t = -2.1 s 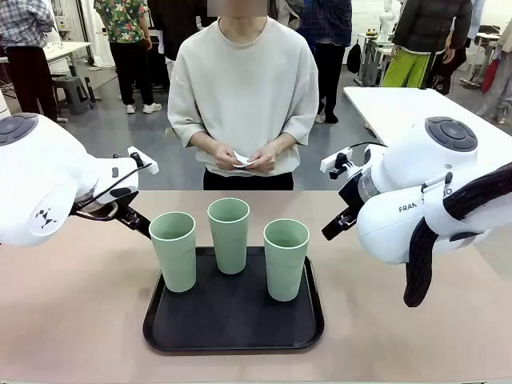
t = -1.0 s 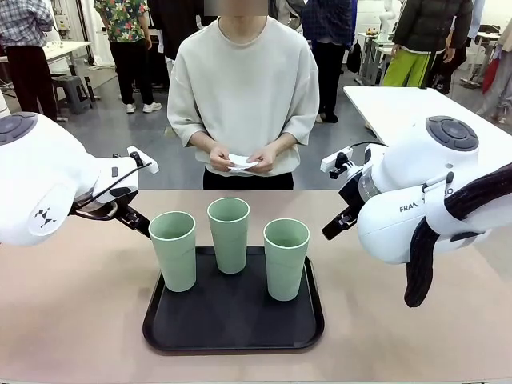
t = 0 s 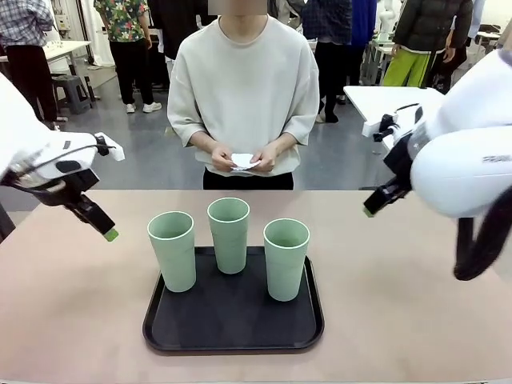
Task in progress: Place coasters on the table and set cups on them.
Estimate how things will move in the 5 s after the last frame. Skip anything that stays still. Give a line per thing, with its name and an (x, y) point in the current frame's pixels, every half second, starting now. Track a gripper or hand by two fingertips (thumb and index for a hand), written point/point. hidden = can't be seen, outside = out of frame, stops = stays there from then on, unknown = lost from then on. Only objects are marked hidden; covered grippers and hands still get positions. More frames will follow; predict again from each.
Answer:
white scalloped coaster: (244, 159) (245, 159) (245, 159) (244, 159) (245, 159) (245, 160) (266, 169) (360, 209) (378, 224) stops
hand on the left: (236, 166)/(234, 169) (237, 165)/(234, 168) (237, 166)/(234, 169) (236, 166)/(234, 169) (237, 165)/(234, 169) (236, 164)/(233, 168) (234, 162)/(232, 167) (229, 160)/(227, 165) (227, 160)/(226, 165) (228, 162)/(226, 167) (231, 168)/(227, 171)
hand on the right: (250, 162)/(250, 168) (250, 161)/(250, 167) (250, 162)/(250, 168) (251, 161)/(250, 168) (251, 161)/(250, 168) (254, 160)/(252, 168) (278, 168)/(277, 174) (364, 206)/(375, 201) (378, 219)/(393, 210) (348, 196)/(357, 198) (251, 166)/(244, 175)
robot's left gripper: (113, 237)/(90, 219) (95, 238)/(73, 220) (110, 227)/(92, 219) (42, 176)/(58, 203) (3, 188)/(17, 224) outside/(7, 226) stops
robot's right gripper: (400, 194)/(370, 212) (431, 194)/(394, 215) (419, 202)/(387, 215) (445, 214)/(438, 193) (476, 249)/(472, 224) (499, 246)/(494, 220) (495, 251)/(490, 225) (495, 251)/(490, 225) (495, 251)/(490, 225) (495, 251)/(490, 225) (478, 237)/(476, 223)

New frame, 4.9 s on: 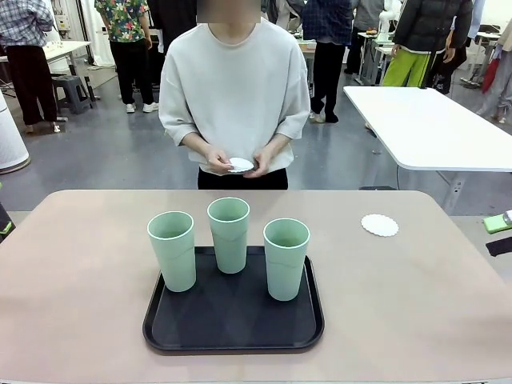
white scalloped coaster: (239, 164) (231, 167) (229, 167) (233, 165) (237, 164) stops
white scalloped coaster: (240, 166) (232, 170) (230, 170) (234, 168) (238, 167) stops
hand on the right: (254, 166)/(245, 175) (238, 168)/(239, 175) (234, 167)/(238, 174) (240, 166)/(242, 171) (244, 165)/(245, 169) (245, 163)/(246, 168) stops
robot's right gripper: (488, 247)/(485, 225) (415, 191)/(411, 202) (380, 173)/(370, 191) (381, 179)/(377, 201) (375, 214)/(393, 249) (371, 189)/(380, 213) (364, 207)/(373, 229) (365, 208)/(373, 229) (348, 226)/(360, 251) (327, 240)/(339, 270) (317, 229)/(324, 258)

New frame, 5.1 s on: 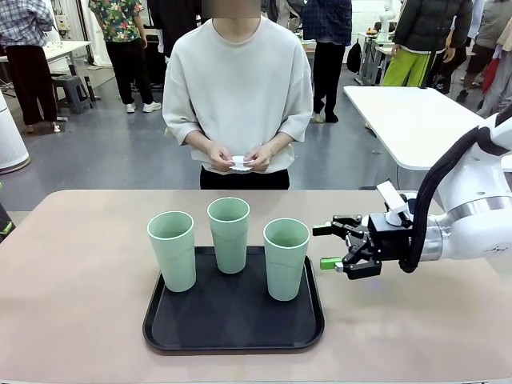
green plastic cup: (286, 259) (286, 259) (286, 259) (286, 259) (286, 259) (285, 259) (284, 259) (281, 258) (279, 258) (285, 247) (303, 224)
robot's right gripper: (315, 232)/(322, 262) (313, 249)/(320, 277) (311, 251)/(318, 279) (307, 251)/(314, 280) (301, 249)/(307, 277) (293, 251)/(299, 279) (288, 249)/(293, 276) (280, 249)/(284, 275) (275, 251)/(279, 277) (270, 252)/(273, 274) (275, 244)/(279, 266)

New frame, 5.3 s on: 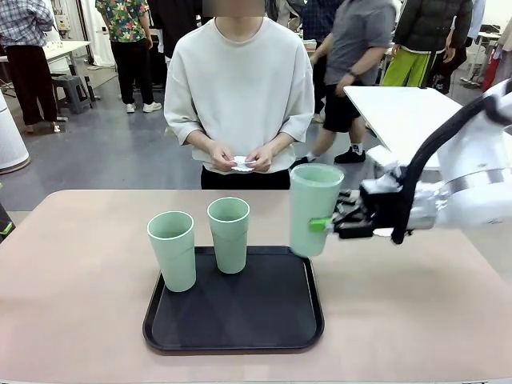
green plastic cup: (314, 210) (333, 188) (363, 154) (383, 137) (392, 133) (394, 154) (394, 177) (395, 185) (396, 187) (393, 190) (391, 193)
robot's right gripper: (302, 207)/(309, 226) (335, 174)/(340, 187) (349, 156)/(357, 168) (381, 131)/(390, 141) (381, 130)/(389, 140) (387, 155)/(394, 163) (383, 177)/(392, 186) (385, 184)/(397, 195) (387, 183)/(400, 194) (382, 187)/(396, 199) (379, 191)/(393, 205)

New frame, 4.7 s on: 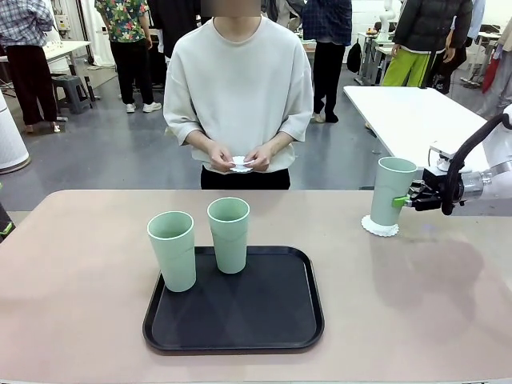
robot's right gripper: (380, 189)/(394, 202) (379, 192)/(393, 206) (378, 196)/(391, 210) (378, 197)/(391, 211) (377, 197)/(392, 212) (377, 196)/(393, 211) (379, 198)/(395, 212) (385, 202)/(402, 215) (398, 198)/(414, 211) (431, 193)/(442, 203) (466, 187)/(467, 198)

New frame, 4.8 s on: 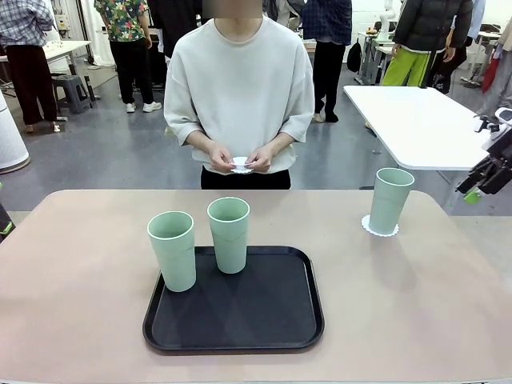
white scalloped coaster: (241, 162) (241, 162) (241, 162) (241, 162) (241, 162) (243, 162) (244, 162) (244, 162) (244, 162) (235, 163) (161, 178)
hand on the left: (235, 166)/(232, 170) (235, 166)/(231, 170) (235, 166)/(231, 170) (235, 165)/(231, 169) (235, 165)/(232, 169) (236, 165)/(233, 169) (237, 165)/(234, 169) (238, 166)/(234, 170) (239, 166)/(234, 170) (229, 162)/(231, 169) (156, 174)/(145, 175)
robot's right gripper: (464, 192)/(469, 202) (455, 162)/(444, 174) (464, 168)/(437, 181) (464, 164)/(437, 176) (464, 164)/(437, 176) (461, 171)/(434, 177) (476, 200)/(460, 179) (493, 203)/(499, 172) outside outside outside

